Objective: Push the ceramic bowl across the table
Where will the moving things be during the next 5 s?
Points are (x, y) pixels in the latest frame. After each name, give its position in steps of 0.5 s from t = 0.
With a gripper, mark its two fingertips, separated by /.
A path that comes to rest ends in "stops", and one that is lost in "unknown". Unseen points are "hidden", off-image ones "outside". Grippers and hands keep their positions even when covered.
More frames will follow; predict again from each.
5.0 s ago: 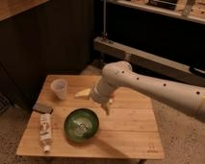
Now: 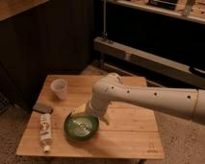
robot's right gripper: (103, 123)/(73, 117) (103, 124)/(74, 119) (104, 125)/(74, 120) (104, 126)/(74, 122) (105, 127)/(75, 123) (105, 128)/(75, 123) (105, 128)/(76, 124) (106, 129)/(77, 125) (106, 129)/(77, 125) stops

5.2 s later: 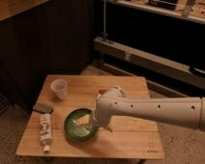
robot's right gripper: (106, 130)/(77, 127) (107, 131)/(78, 128) (107, 132)/(78, 129) (107, 133)/(79, 130) stops

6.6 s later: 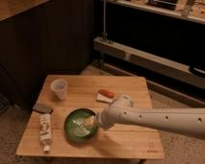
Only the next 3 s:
robot's right gripper: (101, 127)/(85, 124) (103, 112)/(99, 110) (102, 113)/(101, 113) (103, 122)/(102, 122) (104, 124)/(103, 123) (103, 124)/(102, 124) (102, 125)/(99, 125)

